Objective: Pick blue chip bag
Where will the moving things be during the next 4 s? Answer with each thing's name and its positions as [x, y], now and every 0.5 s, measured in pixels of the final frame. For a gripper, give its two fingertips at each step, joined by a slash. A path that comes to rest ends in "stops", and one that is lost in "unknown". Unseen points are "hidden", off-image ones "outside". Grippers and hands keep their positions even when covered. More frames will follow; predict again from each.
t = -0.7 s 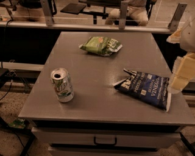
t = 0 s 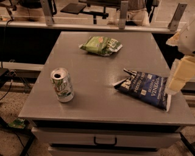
blue chip bag: [145, 88] [145, 88] [145, 88] [145, 88] [145, 88] [144, 84] [143, 79] [142, 71] [144, 55]
robot gripper: [168, 93]/[167, 43] [163, 97]/[164, 50] [159, 99]/[160, 56] [155, 101]/[156, 61] [151, 103]/[152, 67] [151, 94]/[152, 69] [150, 86]/[151, 71] [150, 75]/[151, 67] [153, 60]/[154, 51]

